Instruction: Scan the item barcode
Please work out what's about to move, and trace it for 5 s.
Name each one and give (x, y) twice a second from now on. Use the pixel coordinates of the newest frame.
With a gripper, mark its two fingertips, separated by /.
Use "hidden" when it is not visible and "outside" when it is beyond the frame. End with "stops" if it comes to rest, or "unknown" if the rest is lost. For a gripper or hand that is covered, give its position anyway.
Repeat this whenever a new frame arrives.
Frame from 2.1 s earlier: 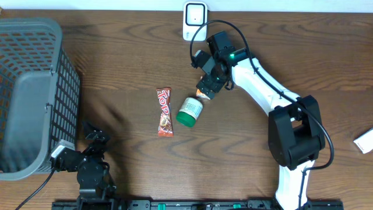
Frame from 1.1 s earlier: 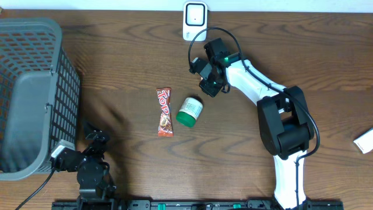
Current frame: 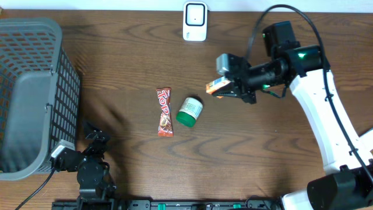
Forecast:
small orange and white box: (217, 86) (216, 89) (214, 91) (204, 63) (195, 26) (192, 15) (190, 20) (187, 22) (189, 20) (192, 16) (195, 13)
robot's right gripper: (213, 92)/(213, 88) (205, 96)/(204, 93) (204, 96)/(203, 92) (194, 65)/(193, 62) (188, 24)/(189, 23) outside (185, 16)/(185, 18) (180, 17)/(179, 19) (185, 14)/(184, 17) (184, 15)/(183, 17) (187, 7)/(187, 10)

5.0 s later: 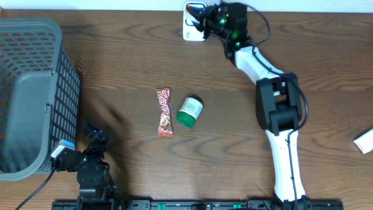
small orange and white box: (195, 13) hidden hidden hidden hidden (360, 122) stops
robot's right gripper: (187, 7)/(187, 10) (220, 21)/(222, 24) (328, 60)/(331, 62) outside outside (372, 111)/outside outside (345, 70)/(361, 95) (298, 60)/(319, 80) (225, 74)/(252, 79) (184, 113)/(206, 100)

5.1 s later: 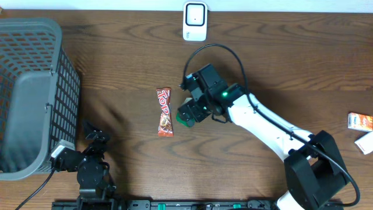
white bottle with green cap: (189, 111) (189, 111) (189, 111) (189, 111) (189, 113) (180, 110) (184, 106) (184, 106) (179, 111) stops
robot's right gripper: (180, 115)/(201, 100) (179, 114)/(201, 101) (175, 104)/(200, 109) (176, 107)/(199, 122) (178, 115)/(191, 124) (169, 110)/(180, 119) (182, 94)/(190, 107) (175, 105)/(182, 118) (173, 101)/(181, 119) (176, 86)/(185, 108) (183, 92)/(206, 106)

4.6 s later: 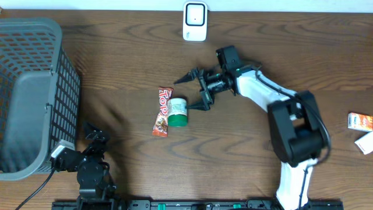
white bottle with green cap: (177, 112) (177, 112) (177, 112) hidden hidden hidden hidden hidden (174, 136) (174, 145) (170, 149)
robot's right gripper: (175, 82)/(185, 104) (181, 101)/(208, 107) (172, 117)/(200, 120) (163, 118)/(188, 123) (168, 120)/(188, 124) (169, 120)/(183, 123) (168, 118)/(188, 121) (170, 117)/(186, 120) (174, 121)/(189, 124) (183, 115)/(203, 123) (172, 138)/(203, 134)

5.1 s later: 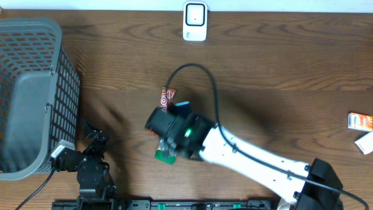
white bottle with green cap: (168, 149) hidden (173, 151) (170, 151) hidden (169, 152) (179, 134) (184, 134) (185, 130) (189, 122) (195, 113)
robot's right gripper: (170, 143)/(200, 135) (166, 151)/(193, 135) (164, 143)/(193, 152) (157, 154)/(183, 165) (161, 158)/(177, 164) (160, 157)/(176, 163) (165, 137)/(181, 147) (170, 135)/(185, 147) (176, 129)/(189, 142) (176, 119)/(187, 134) (183, 110)/(192, 125)

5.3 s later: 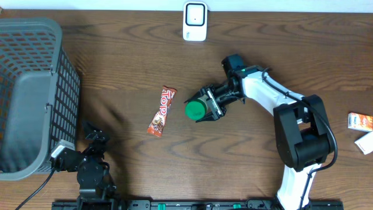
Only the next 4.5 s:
white bottle with green cap: (198, 109) (202, 107) (204, 107) (206, 107) (208, 107) (208, 107) (212, 108) (222, 110) (231, 111) (232, 111)
robot's right gripper: (187, 103)/(195, 119) (191, 100)/(200, 117) (199, 99)/(211, 116) (199, 93)/(206, 97) (220, 89)/(220, 89) (217, 111)/(217, 111) (189, 112)/(189, 112) (205, 123)/(205, 123) (223, 114)/(223, 114) (217, 103)/(248, 109)

